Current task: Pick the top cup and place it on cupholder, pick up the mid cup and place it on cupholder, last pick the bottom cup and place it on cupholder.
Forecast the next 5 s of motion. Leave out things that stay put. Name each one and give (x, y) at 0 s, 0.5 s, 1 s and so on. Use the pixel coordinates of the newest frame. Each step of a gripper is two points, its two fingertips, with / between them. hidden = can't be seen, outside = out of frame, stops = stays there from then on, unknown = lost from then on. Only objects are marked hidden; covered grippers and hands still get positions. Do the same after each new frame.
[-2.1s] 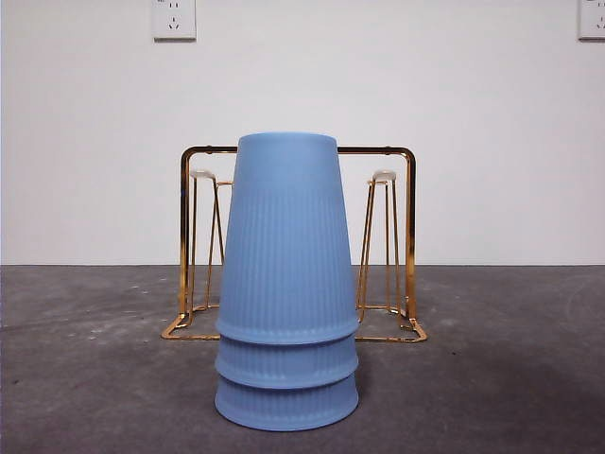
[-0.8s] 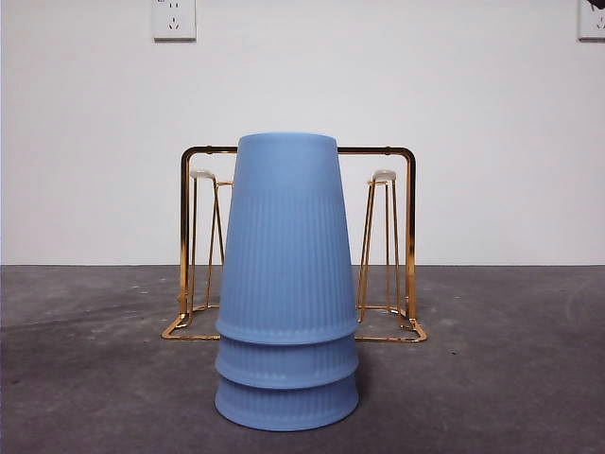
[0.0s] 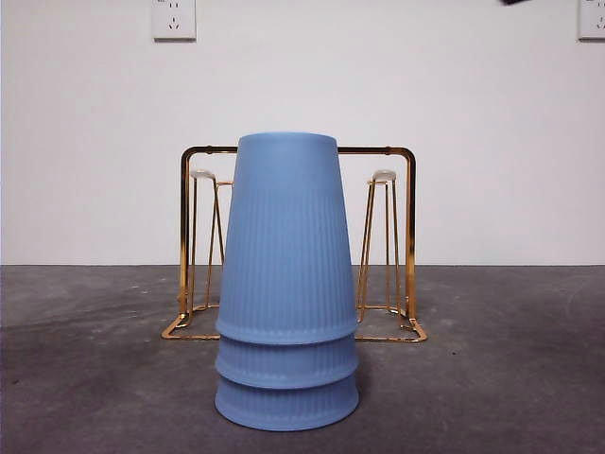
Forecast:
blue ribbed cup: (287, 240) (287, 240) (287, 240) (287, 241) (289, 150) (337, 50) (393, 100) (384, 208) (385, 228) (379, 232) (379, 232)
right gripper: (451, 0)/(502, 2) (272, 19)/(336, 88) (228, 142)/(310, 172) (239, 163)/(311, 176) (250, 84)/(323, 91) (310, 0)/(373, 0) (366, 51)/(422, 51) (349, 160)/(409, 160) (342, 181)/(409, 185) (387, 34)/(448, 70) (518, 3)/(558, 78)

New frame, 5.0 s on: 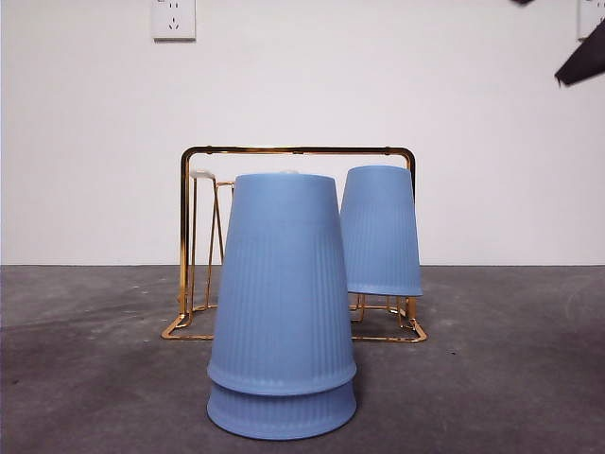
blue ribbed cup: (284, 287) (284, 287) (284, 287) (284, 287) (284, 287) (283, 286) (283, 260) (264, 132) (181, 47) (183, 107) (195, 188)
left gripper: outside (22, 21)/(61, 0) (208, 102)/(284, 27) (251, 193)/(349, 175) (255, 197)/(345, 190) (253, 202)/(324, 203) (250, 179)/(323, 177) (209, 67)/(289, 51) (121, 6)/(191, 5) (138, 55)/(203, 45) (160, 138)/(219, 135)
right gripper: (518, 3)/(558, 78) (522, 0)/(558, 58) (522, 0)/(558, 58) (522, 0)/(558, 58) (522, 0)/(558, 58) (522, 0)/(558, 58) (522, 0)/(558, 58) (521, 0)/(557, 57) (518, 0)/(554, 54) stops

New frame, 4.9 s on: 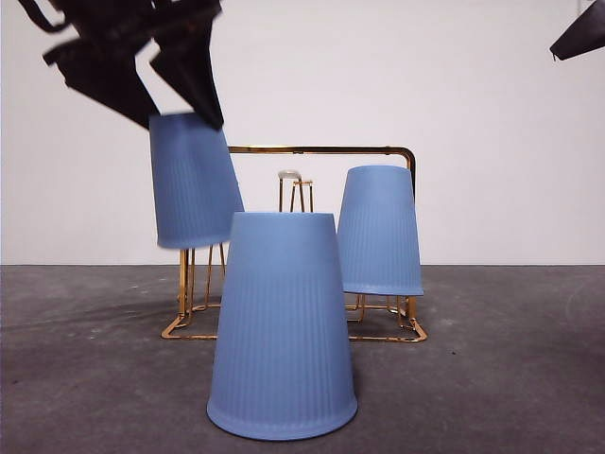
blue ribbed cup: (195, 182) (199, 231) (192, 231) stops
blue ribbed cup: (283, 328) (283, 328) (283, 328) (283, 328) (283, 328) (283, 328) (283, 324) (280, 252) (276, 88) (290, 174) (289, 230)
left gripper: (159, 131)/(217, 128) (168, 183)/(230, 182) (151, 137)/(214, 125) (101, 21)/(168, 0) outside outside outside outside outside outside outside
right gripper: (517, 0)/(552, 52) (517, 0)/(552, 52) (515, 0)/(550, 52) (444, 0)/(492, 59) (331, 33)/(404, 102) (229, 163)/(325, 204) (224, 247)/(318, 259) (237, 182)/(312, 191) (243, 29)/(310, 48) (259, 131)/(320, 134) (259, 164)/(323, 168)

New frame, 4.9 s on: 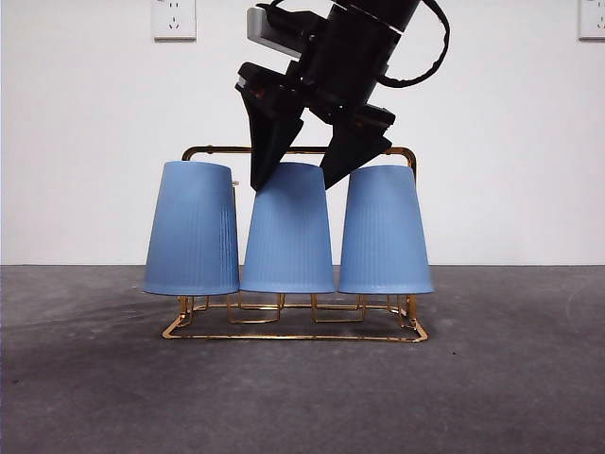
right gripper: (256, 188)/(320, 187) (269, 73)/(336, 93) outside (465, 0)/(510, 3) outside outside outside outside outside outside outside

